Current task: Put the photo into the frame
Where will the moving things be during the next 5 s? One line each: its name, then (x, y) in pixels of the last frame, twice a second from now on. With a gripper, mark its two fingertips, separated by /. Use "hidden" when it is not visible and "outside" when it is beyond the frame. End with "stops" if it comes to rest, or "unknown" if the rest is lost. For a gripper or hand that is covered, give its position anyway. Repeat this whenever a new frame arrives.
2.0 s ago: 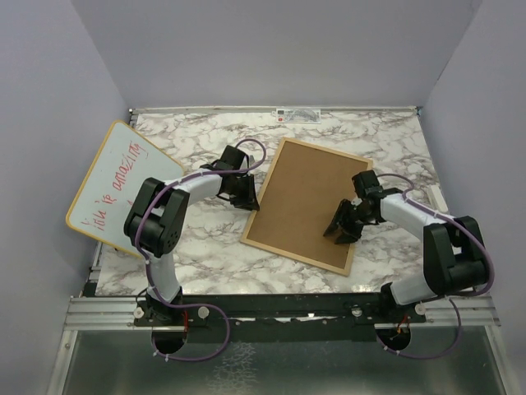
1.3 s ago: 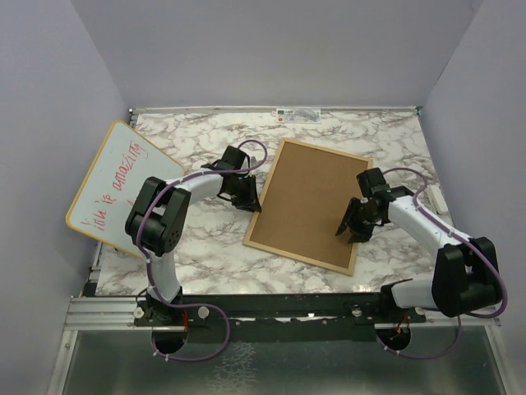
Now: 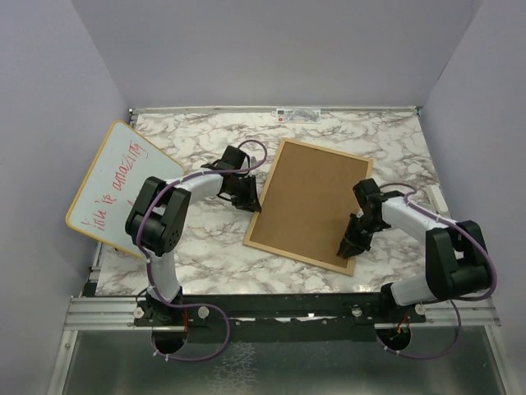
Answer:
robot's left gripper: (256, 211)/(260, 210) (256, 211)/(260, 210) (256, 211)/(260, 211) (256, 212)/(260, 211) (255, 211)/(260, 211) (257, 211)/(260, 211) (267, 224)/(269, 224) (258, 229)/(264, 228) (261, 219)/(271, 216) stops
robot's right gripper: (340, 254)/(344, 257) (338, 250)/(345, 254) (344, 205)/(352, 209) (346, 208)/(354, 212) (348, 209)/(355, 212) (320, 156)/(325, 160) (293, 171)/(297, 175) (276, 195)/(279, 198) (271, 225)/(272, 226) (265, 235)/(265, 235) (266, 238)/(267, 238)

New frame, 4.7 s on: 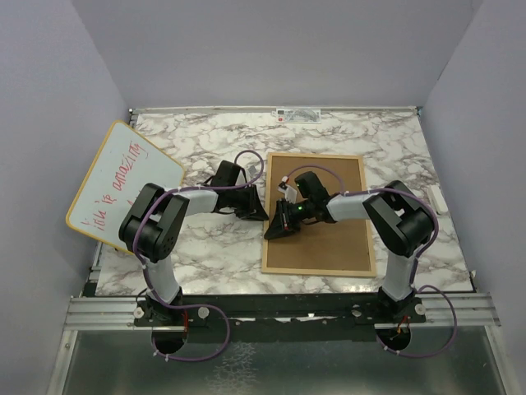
robot's left gripper: (264, 218)/(267, 218) (264, 218)/(267, 218) (264, 219)/(266, 218) (264, 219)/(266, 219) (264, 219)/(266, 219) (264, 219)/(266, 219) (264, 219)/(266, 219) (264, 220)/(266, 219) (264, 221)/(267, 220) (273, 228)/(275, 227) (273, 228)/(275, 227)
robot's right gripper: (266, 237)/(267, 237) (266, 238)/(266, 238) (267, 241)/(268, 241) (270, 241)/(271, 241) (273, 231)/(276, 232) (268, 238)/(268, 238) (269, 239)/(269, 239) (274, 236)/(274, 236) (267, 226)/(269, 227) (279, 245)/(279, 245) (281, 245)/(281, 245)

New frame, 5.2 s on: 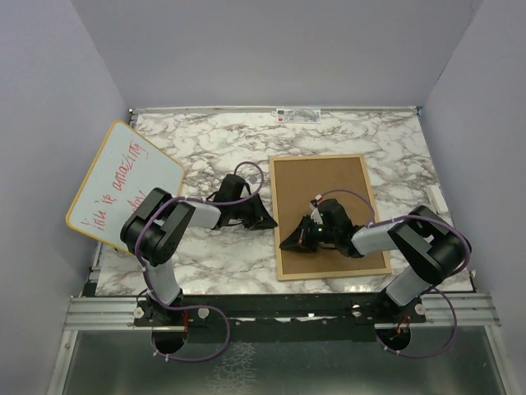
robot's right gripper: (281, 246)/(281, 246) (284, 240)/(284, 240) (281, 241)/(281, 241) (280, 243)/(280, 243) (281, 244)/(281, 244) (283, 245)/(283, 245) (277, 209)/(278, 210) (276, 206)/(276, 206) (279, 209)/(279, 209) stops

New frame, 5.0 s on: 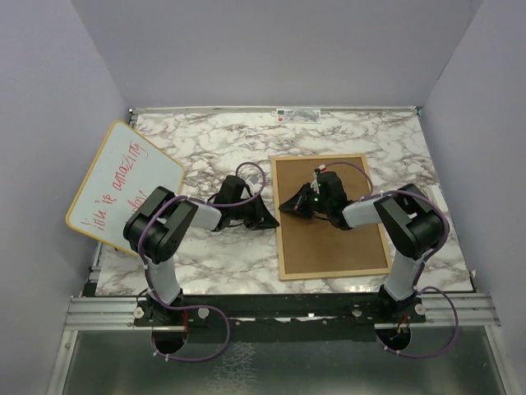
robot's left gripper: (274, 228)/(276, 227) (274, 228)/(276, 227) (274, 225)/(278, 223) (266, 202)/(274, 199) (268, 198)/(278, 195) (271, 198)/(274, 197) stops
robot's right gripper: (281, 208)/(281, 208) (283, 209)/(283, 209) (288, 195)/(288, 195) (277, 177)/(278, 178) (278, 176)/(278, 176) (277, 181)/(278, 181) stops

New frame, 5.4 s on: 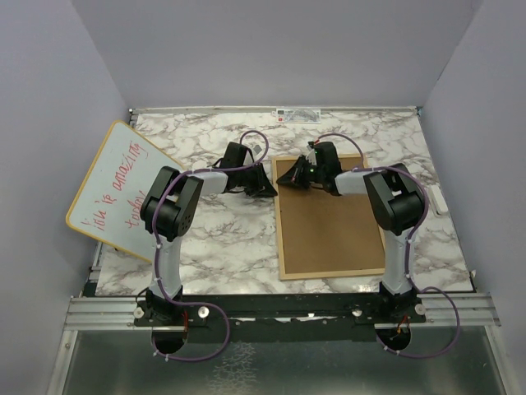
wooden picture frame with brown backing: (327, 214) (327, 214) (327, 214) (327, 214) (327, 214) (327, 214) (327, 214) (327, 214) (327, 213) (324, 207) (317, 203)
robot's left gripper: (271, 198)/(273, 197) (271, 198)/(273, 197) (270, 197)/(273, 197) (263, 177)/(272, 175) (267, 141)/(285, 139) (277, 141)/(294, 141) (282, 143)/(297, 144) (284, 155)/(295, 158) (279, 157)/(287, 160) (269, 157)/(276, 159) (239, 181)/(245, 181)
robot's right gripper: (278, 183)/(278, 183) (280, 184)/(280, 184) (291, 180)/(291, 180) (334, 166)/(334, 167) (365, 183)/(377, 199) (366, 217)/(379, 236) (358, 235)/(372, 255) (368, 220)/(383, 237) (370, 189)/(384, 202) (364, 177)/(377, 189) (345, 168)/(354, 180)

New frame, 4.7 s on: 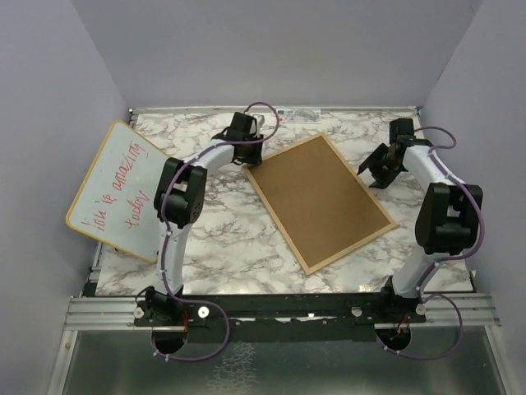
wooden picture frame with brown backing: (317, 199) (316, 205) (319, 214) stops
robot's left gripper: (251, 162)/(259, 163) (239, 199)/(245, 199) (243, 226)/(247, 225) (241, 228)/(251, 226) (245, 226)/(249, 225) stops
robot's right gripper: (359, 174)/(370, 186) (324, 166)/(333, 177) (269, 189)/(270, 190) (253, 198)/(254, 199) (253, 204)/(254, 205) (254, 205)/(255, 206) (255, 206)/(255, 206) (256, 206)/(256, 206) stops

